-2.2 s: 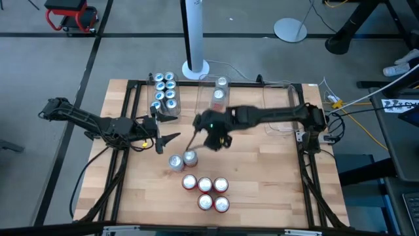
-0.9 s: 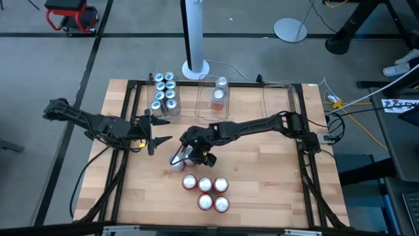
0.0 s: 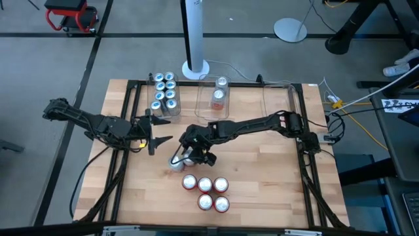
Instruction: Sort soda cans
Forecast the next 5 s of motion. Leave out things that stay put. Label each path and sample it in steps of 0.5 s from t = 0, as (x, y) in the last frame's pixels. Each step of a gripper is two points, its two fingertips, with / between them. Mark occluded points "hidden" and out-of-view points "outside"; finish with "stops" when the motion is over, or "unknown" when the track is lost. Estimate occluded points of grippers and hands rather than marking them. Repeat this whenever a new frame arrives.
silver soda can: (189, 157) (194, 145) (203, 109) (209, 79) (208, 80) (207, 84) (207, 86) (207, 89) (206, 91) stops
robot's left gripper: (171, 122)/(173, 136) (171, 122)/(173, 136) (180, 124)/(182, 138) (189, 127)/(190, 141) (189, 126)/(191, 140) (190, 126)/(191, 140) (190, 126)/(191, 140) (190, 126)/(191, 140) (190, 126)/(191, 140) (190, 126)/(191, 140) (179, 136)/(180, 150)
robot's right gripper: (193, 162)/(183, 155) (198, 153)/(188, 145) (210, 110)/(203, 98) (210, 80)/(207, 68) (207, 85)/(204, 73) (209, 87)/(206, 77) (208, 89)/(205, 78) (208, 90)/(204, 77) (208, 87)/(205, 74) (221, 93)/(214, 79) (243, 125)/(231, 115)

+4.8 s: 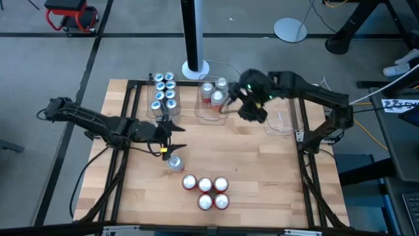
silver soda can: (177, 163) (177, 163) (177, 163) (178, 163) (179, 163) (179, 163) (179, 163) (179, 162) (180, 162) (191, 139) (195, 109)
robot's left gripper: (186, 130)/(187, 144) (174, 144)/(174, 158) (175, 153)/(175, 167) (178, 154)/(178, 168) (180, 155)/(180, 169) (180, 154)/(180, 168) (180, 151)/(181, 168) (181, 154)/(182, 170) (183, 157)/(183, 169) (190, 132)/(193, 145) (195, 100)/(201, 112)
robot's right gripper: (240, 116)/(228, 105) (246, 141)/(236, 131) (245, 158)/(237, 148) (243, 156)/(236, 147) stops

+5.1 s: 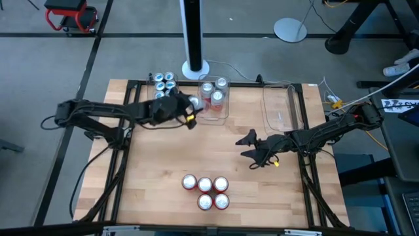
silver soda can: (196, 104) (200, 96) (204, 100) stops
robot's left gripper: (195, 97)/(202, 108) (199, 90)/(206, 100) (203, 94)/(209, 103) (202, 94)/(208, 103) (201, 94)/(209, 103) (201, 91)/(208, 103) (192, 96)/(198, 111) (192, 106)/(195, 122) stops
robot's right gripper: (240, 154)/(236, 144) (240, 153)/(236, 144) (241, 153)/(236, 144) (241, 153)/(236, 144) (241, 153)/(236, 144) (241, 153)/(236, 144) (247, 139)/(241, 128) (275, 118)/(271, 104) (273, 107)/(270, 94) (270, 104)/(267, 92) (272, 95)/(270, 83)

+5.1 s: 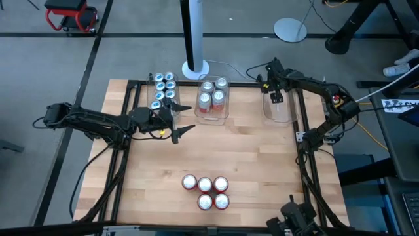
robot's left gripper: (192, 109)/(195, 125) (192, 108)/(195, 125) (193, 111)/(195, 128) (193, 116)/(195, 133) (191, 144)/(187, 163) (189, 142)/(188, 160) stops
robot's right gripper: (271, 94)/(269, 81) (278, 97)/(274, 84) (253, 128)/(244, 115) (239, 171)/(226, 162) (229, 187)/(217, 176) (225, 192)/(214, 180) (225, 194)/(214, 182) (225, 194)/(214, 183) (229, 188)/(219, 178) (246, 156)/(239, 145) (269, 109)/(266, 96)

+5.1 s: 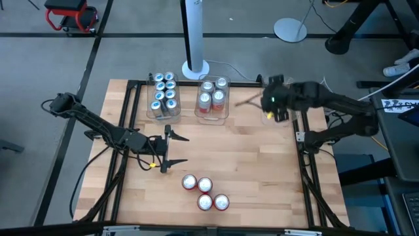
robot's left gripper: (189, 141)/(188, 160) (189, 141)/(188, 160) (189, 141)/(188, 159) (189, 140)/(188, 159) (189, 140)/(188, 159) (189, 140)/(188, 159) (192, 147)/(189, 166) (195, 163)/(191, 181) stops
robot's right gripper: (270, 103)/(268, 90) (267, 89)/(268, 77) (266, 89)/(268, 78) (264, 92)/(265, 79) (270, 86)/(272, 72) (254, 114)/(249, 99) (244, 175)/(233, 163) (231, 201)/(220, 187) (226, 211)/(214, 197) (225, 212)/(214, 198) (224, 213)/(214, 201)

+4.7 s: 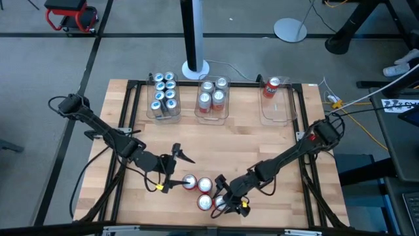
red soda can: (221, 202) (223, 204) (236, 183) (263, 128) (271, 99) (267, 96) (262, 97) (259, 99) (260, 100) stops
clear plastic bin: (277, 101) (277, 101) (277, 101) (277, 101) (277, 101) (277, 101) (272, 103) (268, 103) stops
robot's right gripper: (225, 213)/(214, 200) (225, 213)/(215, 203) (235, 189)/(227, 178) (267, 122)/(266, 109) (270, 103)/(271, 90) (265, 99)/(267, 87) (261, 102)/(263, 91) (256, 102)/(257, 92) (258, 101)/(260, 87) (266, 95)/(268, 80) (258, 100)/(258, 84)

